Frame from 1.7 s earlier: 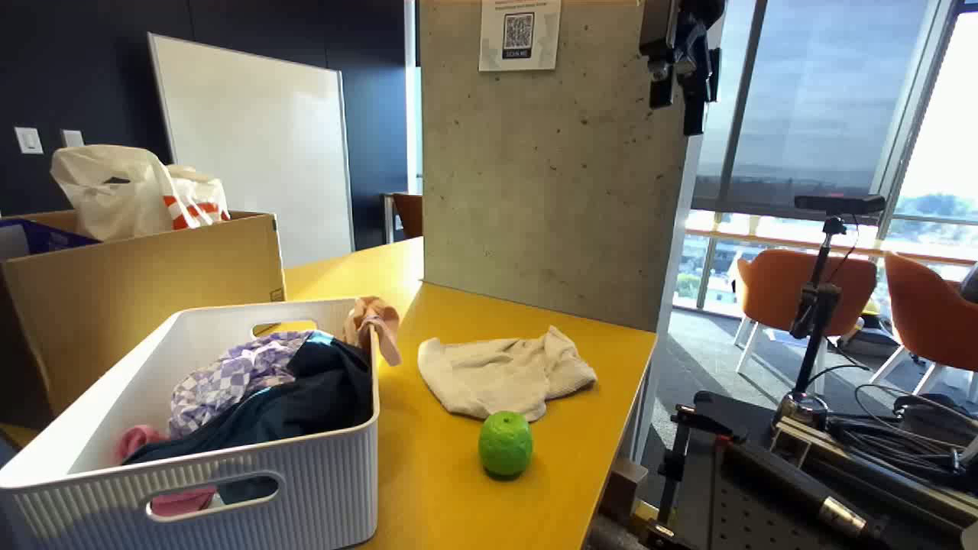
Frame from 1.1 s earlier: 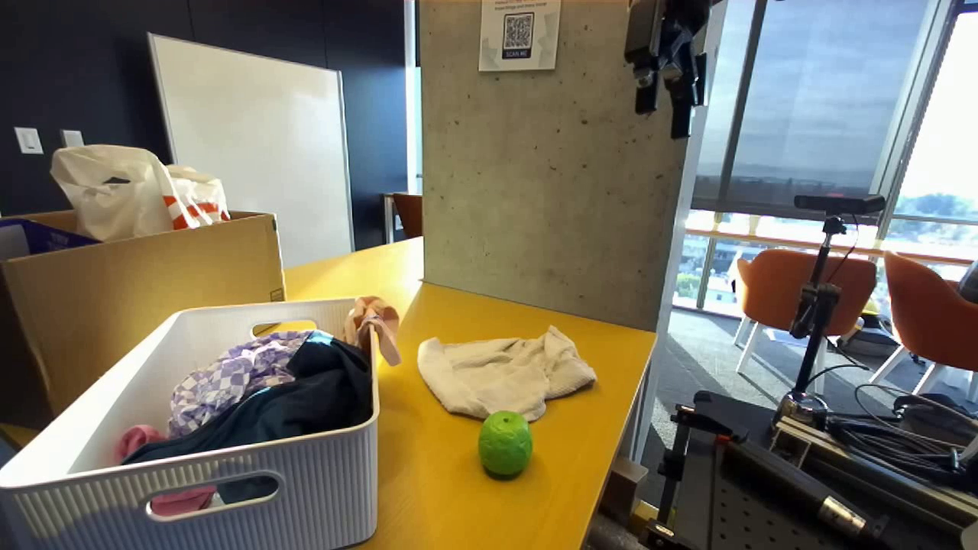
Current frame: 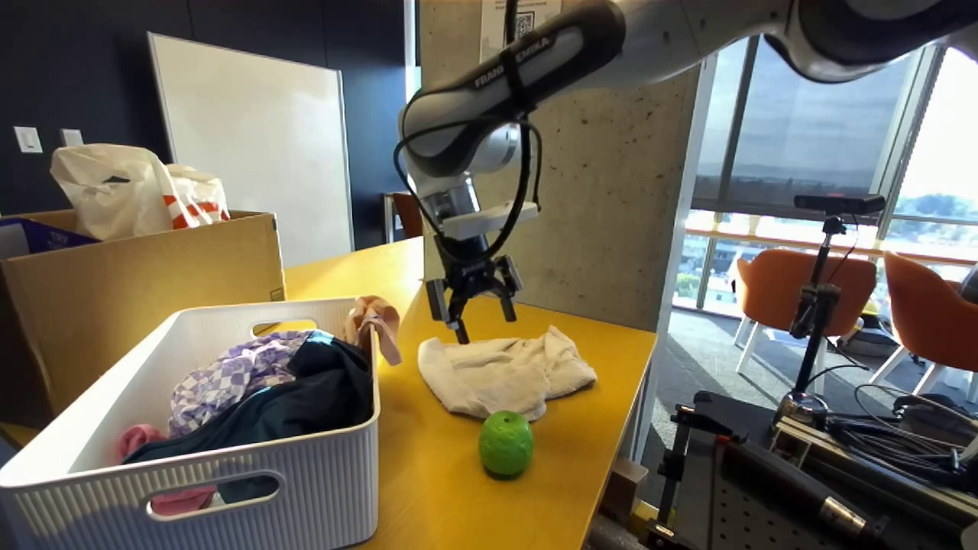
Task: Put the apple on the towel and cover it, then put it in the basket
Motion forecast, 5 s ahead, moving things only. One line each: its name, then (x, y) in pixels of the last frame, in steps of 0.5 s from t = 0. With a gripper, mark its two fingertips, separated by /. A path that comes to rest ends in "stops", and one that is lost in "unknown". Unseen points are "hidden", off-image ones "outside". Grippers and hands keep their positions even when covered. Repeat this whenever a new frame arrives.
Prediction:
green apple: (506, 443) (506, 443) (506, 443) (522, 444) (541, 446) (563, 460) (576, 455) (571, 424) (566, 394) (575, 303) (551, 310)
gripper: (512, 320)/(469, 341) (490, 316)/(446, 335) (480, 337)/(431, 359) (512, 410)/(462, 441) (565, 425)/(519, 454) (586, 407)/(540, 434) (582, 425)/(537, 453) (583, 463)/(542, 489) (578, 414)/(536, 428) (590, 312)/(553, 312) (566, 317)/(530, 321)

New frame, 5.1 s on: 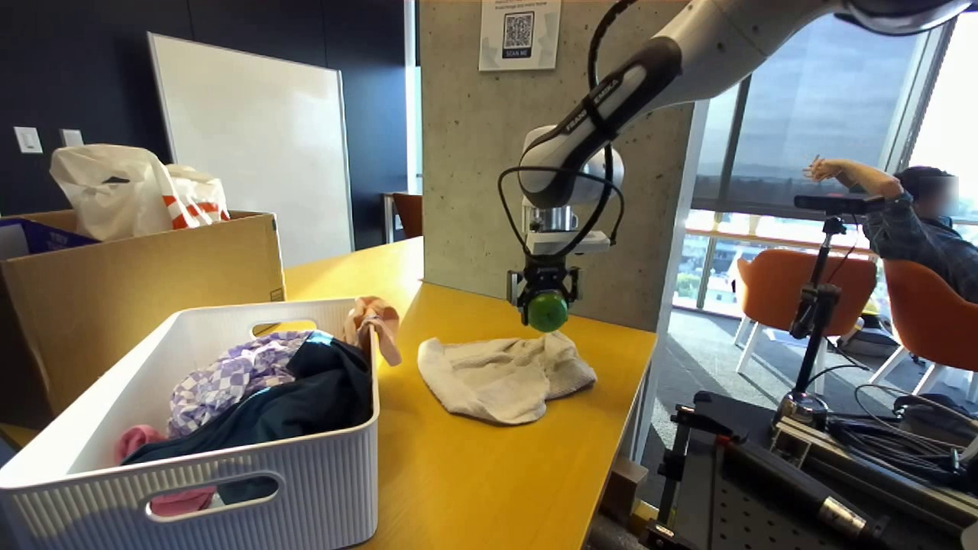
green apple: (547, 312) (525, 322) (522, 339) (518, 354) stops
gripper: (563, 321)/(528, 325) (542, 329)/(508, 336) (535, 328)/(495, 338) (518, 316)/(476, 326) (514, 322)/(470, 334) (522, 313)/(477, 323) (549, 327)/(501, 337) (521, 363)/(472, 372) (510, 385)/(462, 395) (507, 396)/(464, 406) (488, 407)/(472, 411)

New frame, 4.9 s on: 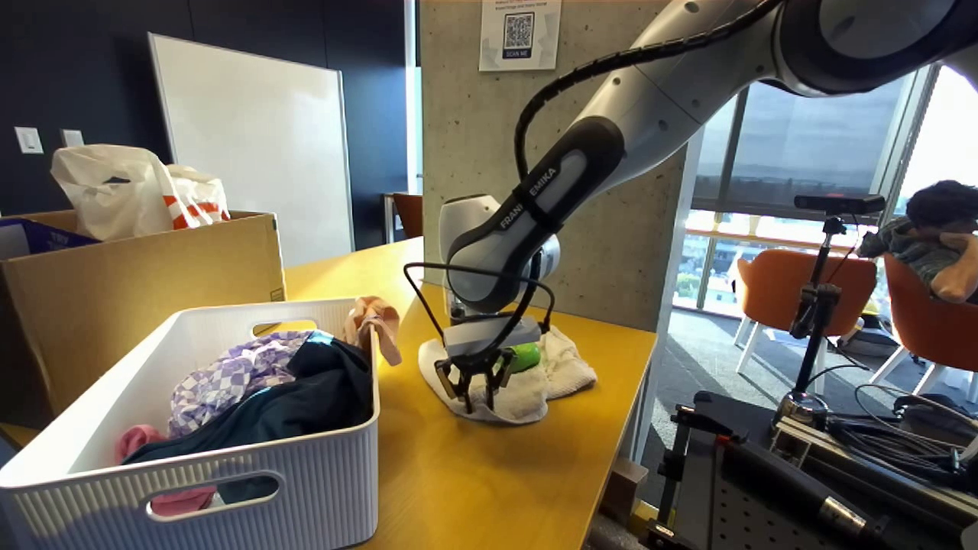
off-white towel: (506, 376) (504, 379) (499, 383) (494, 386) (496, 380) (500, 374) (506, 368) (513, 361) (523, 356) (525, 363) (526, 367)
gripper: (490, 406)/(470, 411) (477, 411)/(475, 412) (464, 424)/(462, 425) (469, 413)/(467, 414) (471, 378)/(468, 378) (484, 355)/(481, 355) (511, 342)/(509, 342) (531, 326)/(529, 326) (549, 318)/(547, 318) (568, 316)/(544, 317) (590, 314)/(546, 313)

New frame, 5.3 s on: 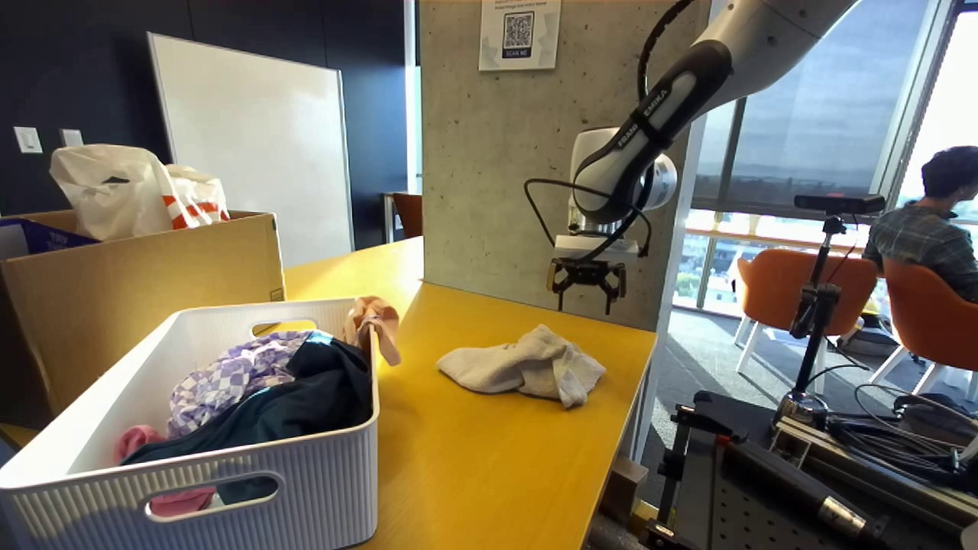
green apple: hidden hidden hidden hidden hidden hidden hidden (527, 366) (527, 374) (529, 380) (529, 386)
off-white towel: (526, 367) (526, 367) (526, 367) (526, 367) (526, 367) (522, 368) (515, 369) (512, 377) (512, 384) (516, 386) (519, 390)
gripper: (606, 312)/(563, 309) (594, 314)/(553, 310) (579, 329)/(541, 325) (565, 339)/(528, 336) (550, 343)/(530, 341) (530, 336)/(528, 335) (519, 323)/(517, 323) (512, 335)/(510, 336) (513, 345)/(511, 345) (533, 325)/(531, 325) (524, 303)/(522, 303)

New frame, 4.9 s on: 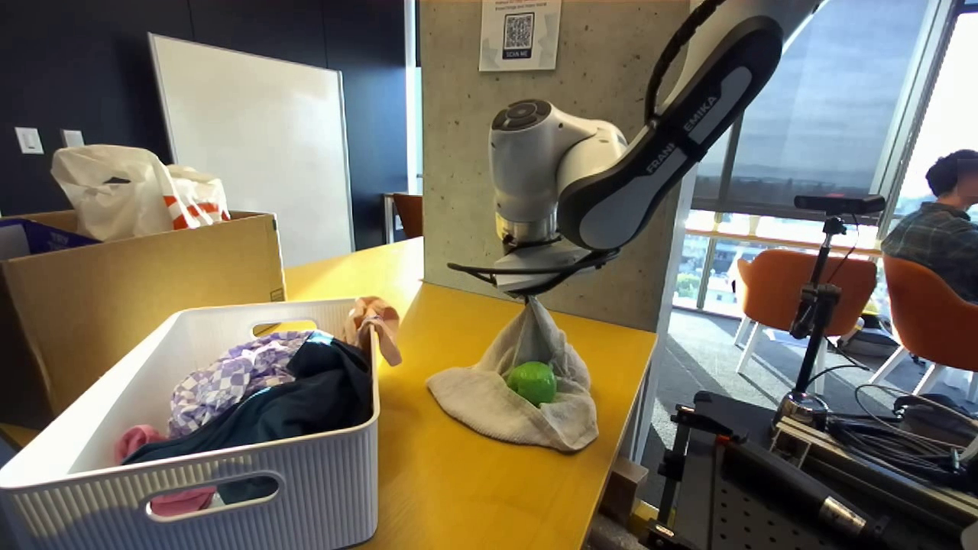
off-white towel: (520, 388) (517, 394) (516, 402) (515, 402) (515, 402) (515, 402) (515, 402) (515, 402) (515, 402) (520, 405) (524, 408)
gripper: (529, 302)/(528, 303) (515, 320)/(513, 320) (508, 352)/(505, 353) (514, 352)/(489, 362) (527, 321)/(478, 339) (569, 305)/(525, 323) (577, 302)/(541, 316) (540, 326)/(507, 339) (517, 362)/(482, 372) (545, 372)/(508, 380) (554, 364)/(515, 371)

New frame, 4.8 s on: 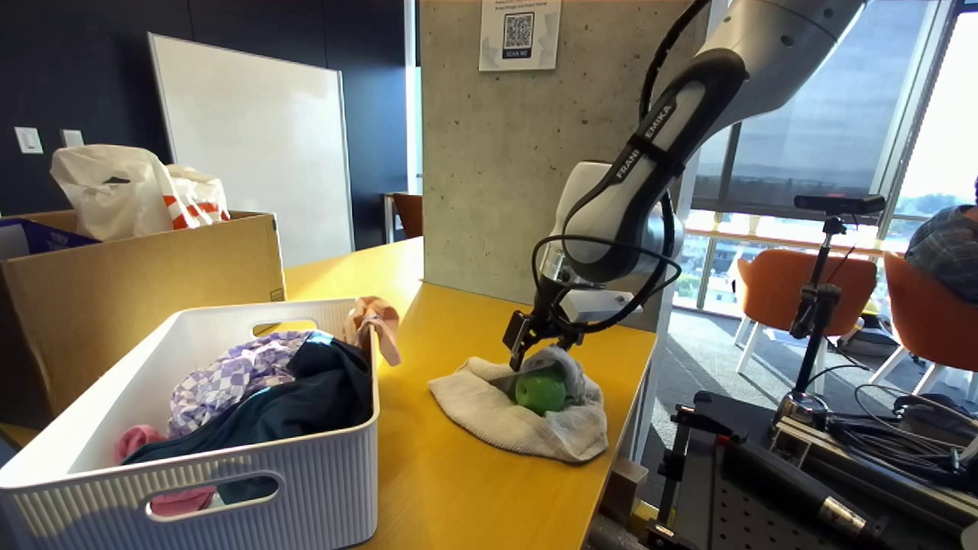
green apple: (541, 393) (540, 397) (533, 401) (528, 402) (528, 380) (519, 323) (498, 256) (467, 191) (400, 162) (327, 143) (244, 158)
off-white towel: (524, 406) (524, 410) (522, 413) (518, 415) (517, 409) (520, 368) (505, 311) (471, 257) (411, 235) (347, 223) (278, 246)
gripper: (554, 363)/(516, 369) (555, 371)/(516, 380) (546, 388)/(507, 400) (535, 403)/(504, 416) (541, 384)/(510, 398) (536, 316)/(502, 331) (526, 252)/(490, 267) (490, 192)/(450, 202) (435, 153)/(389, 154) (357, 151)/(302, 145) (274, 179)/(200, 171)

